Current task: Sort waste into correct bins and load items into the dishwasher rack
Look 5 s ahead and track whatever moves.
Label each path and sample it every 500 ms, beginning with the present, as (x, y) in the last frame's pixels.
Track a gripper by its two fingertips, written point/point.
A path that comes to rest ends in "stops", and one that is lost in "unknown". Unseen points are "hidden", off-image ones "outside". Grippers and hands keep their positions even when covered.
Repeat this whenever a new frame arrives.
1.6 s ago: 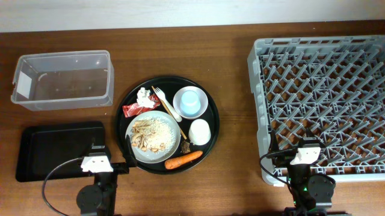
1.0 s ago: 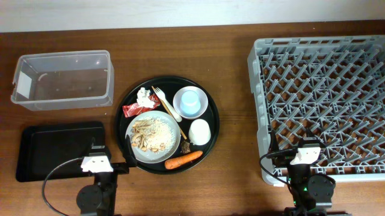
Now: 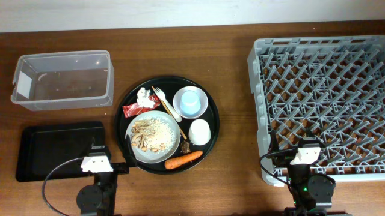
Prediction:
robot's left gripper: (95, 138)/(127, 136) (133, 137)/(157, 150) (143, 134)/(162, 146) (130, 136)/(156, 134) (146, 128)/(176, 135) (154, 123)/(184, 129) (154, 124)/(181, 122) (163, 126)/(184, 123) (166, 130)/(187, 127) (165, 132)/(184, 130) (167, 130)/(183, 128)

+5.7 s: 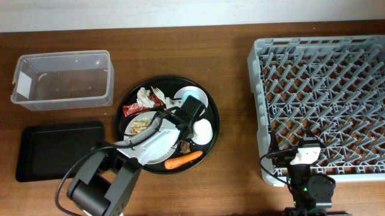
grey plate: (152, 137) (149, 136) (147, 133) (147, 133) (150, 127) (148, 126) (146, 124) (136, 127) (115, 128) (81, 135) (79, 136)
rice and food scraps: (150, 135) (148, 134) (146, 130) (146, 130) (147, 126) (144, 125) (141, 124) (131, 127) (108, 130) (78, 140) (73, 147)
robot's left gripper: (171, 129)/(179, 128) (174, 128)/(176, 128) (174, 127)/(174, 127) (173, 126)/(173, 126) (173, 121)/(173, 121) (172, 121)/(172, 121) (171, 121)/(171, 121) (165, 123)/(165, 123) (140, 118)/(140, 118) (100, 110)/(100, 110) (82, 108)/(82, 108)

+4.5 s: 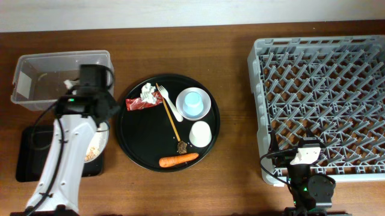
grey plate: (81, 135) (79, 136) (77, 138) (73, 137) (69, 135) (67, 134) (65, 133) (65, 132) (66, 129) (73, 127) (108, 126)
rice and food scraps: (78, 140) (73, 147) (68, 154) stops
robot's left gripper: (100, 110)/(100, 110) (82, 108)/(82, 108) (75, 115)/(75, 115) (64, 115)/(64, 115) (59, 114)/(59, 114) (54, 116)/(54, 116) (51, 120)/(51, 120) (51, 122)/(51, 122) (51, 117)/(51, 117) (69, 111)/(69, 111) (131, 109)/(131, 109)

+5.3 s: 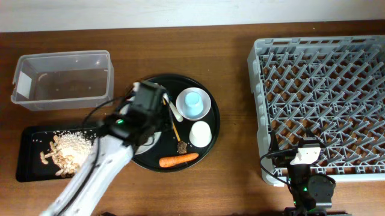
grey plate: (138, 127) (146, 120) (149, 120) (150, 121) stops
brown food lump: (182, 147) (182, 147) (182, 147) (182, 147) (184, 147) (186, 147) (186, 148) (185, 148) (180, 143) hidden (75, 145)
robot's left gripper: (161, 115)/(161, 115) (169, 111)/(169, 111) (166, 112)/(170, 112) (179, 131)/(193, 133) (180, 138)/(192, 140) (180, 141)/(192, 142) (179, 144)/(190, 146) (181, 146)/(186, 147) (150, 131)/(155, 131) (71, 132)/(76, 128) (61, 145)/(70, 134)

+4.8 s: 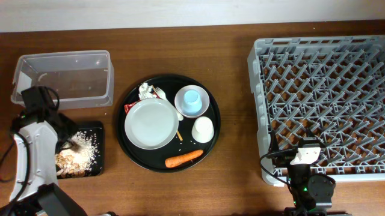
robot's left gripper: (59, 145)/(69, 134) (73, 138)/(83, 128) (164, 129)/(176, 132) (183, 149)/(192, 158) (181, 150)/(190, 160) (180, 149)/(189, 159) (181, 150)/(190, 160) (181, 150)/(190, 160) (182, 152)/(188, 159) (181, 156)/(183, 159) (177, 146)/(188, 156)

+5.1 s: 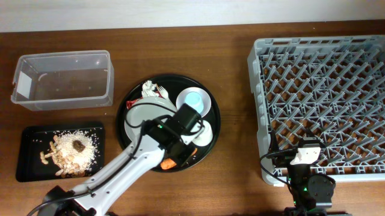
orange carrot: (179, 159) (179, 159) (179, 159) (179, 159) (179, 159) (179, 159) (179, 159) (178, 158) (177, 156) (176, 152) (177, 142)
robot's left gripper: (175, 145)/(185, 154) (181, 137)/(181, 137) (193, 135)/(193, 135) (192, 126)/(192, 126) (168, 144)/(186, 146) (165, 156)/(180, 158) (167, 156)/(182, 161) (168, 157)/(183, 162) (170, 158)/(180, 162) (172, 159)/(179, 161) (173, 146)/(181, 148)

